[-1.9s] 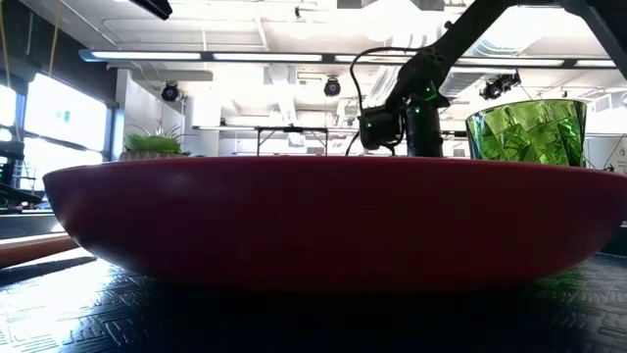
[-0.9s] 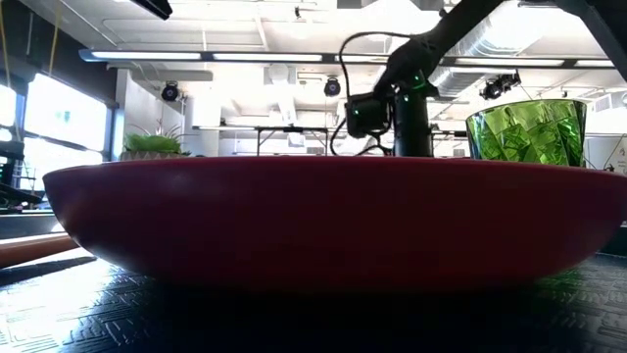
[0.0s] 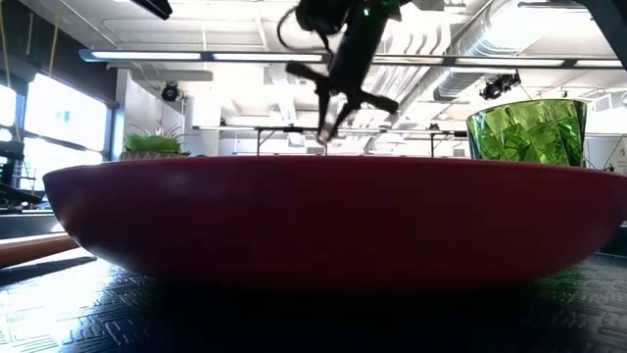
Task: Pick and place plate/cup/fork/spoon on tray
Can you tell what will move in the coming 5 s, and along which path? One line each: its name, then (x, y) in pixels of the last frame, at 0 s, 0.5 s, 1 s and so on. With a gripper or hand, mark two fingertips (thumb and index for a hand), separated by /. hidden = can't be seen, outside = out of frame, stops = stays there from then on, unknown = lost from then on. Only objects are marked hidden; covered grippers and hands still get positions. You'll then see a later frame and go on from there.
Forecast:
wooden-handled spoon: (322, 136) (303, 109) hidden hidden hidden hidden hidden hidden hidden hidden hidden
robot's left gripper: (170, 18)/(172, 15) (170, 19)/(172, 15) (170, 19)/(172, 15) (170, 19)/(172, 15) (170, 19)/(172, 15) (170, 19)/(172, 15) (170, 19)/(172, 15) (170, 19)/(172, 15) (169, 19)/(173, 14) (183, 19)/(194, 8) (241, 21)/(254, 10)
robot's right gripper: (322, 139)/(326, 140) (304, 105)/(308, 108) (300, 166)/(304, 168) (318, 213)/(323, 214) (322, 230)/(326, 230) (318, 231)/(330, 232) (322, 218)/(338, 218) (301, 171)/(317, 173) (308, 99)/(322, 103) (334, 54)/(346, 58) (368, 27)/(378, 32)

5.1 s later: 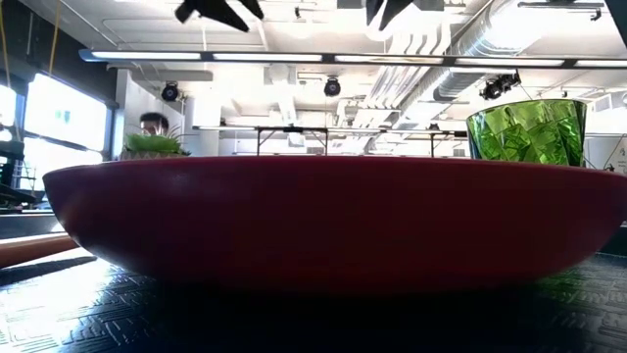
robot's left gripper: (248, 29)/(261, 18) (273, 49)/(287, 40) (295, 93)/(311, 85) (305, 147)/(323, 142) (314, 180)/(333, 176) (316, 198)/(336, 195) (320, 223)/(341, 221) (314, 232)/(334, 231) (310, 233)/(317, 234) (312, 228)/(317, 229) (312, 208)/(317, 208)
robot's right gripper: (369, 26)/(379, 30) (378, 12)/(388, 17) outside stops

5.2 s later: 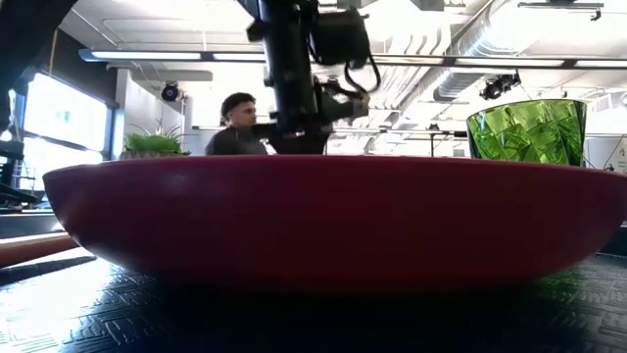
wooden-handled spoon: hidden (246, 114) (182, 57) (137, 26) (97, 43) (56, 110) (48, 168) (31, 205) (12, 225) (23, 231) (20, 236)
person's hand: outside outside outside outside outside outside outside outside outside (458, 126)/(476, 142) (473, 115)/(484, 130)
robot's left gripper: (305, 187)/(310, 187) (259, 116)/(265, 116) (180, 64)/(186, 63) (133, 28)/(141, 26) (77, 34)/(87, 33) (46, 116)/(59, 116) (8, 170)/(23, 172) outside outside outside outside

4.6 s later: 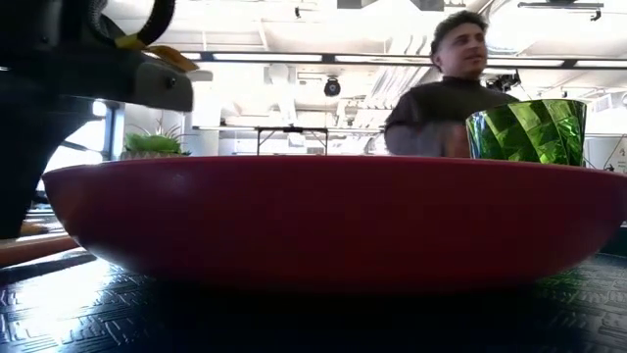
wooden-handled spoon: (27, 231) (19, 237) (12, 241) stops
person's hand: (458, 126)/(476, 142) (477, 112)/(485, 127) (487, 99)/(493, 112) (467, 89)/(493, 102) (458, 90)/(485, 108) (447, 92)/(478, 111) (445, 98)/(472, 115) (458, 101)/(479, 114) outside outside (446, 133)/(462, 140)
robot's left gripper: outside outside outside outside outside outside (73, 16)/(97, 3) outside outside outside outside

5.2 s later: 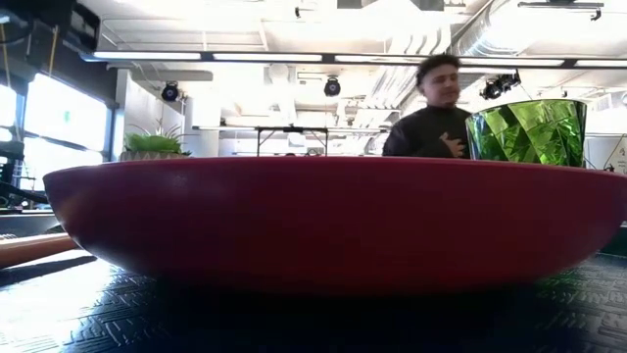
robot's left gripper: outside (113, 48)/(98, 37) (109, 52)/(91, 41) (124, 58)/(110, 49) stops
robot's right gripper: outside outside outside outside outside outside outside (517, 4)/(500, 21) (537, 14)/(516, 30) (532, 27)/(513, 41) (531, 32)/(512, 46)

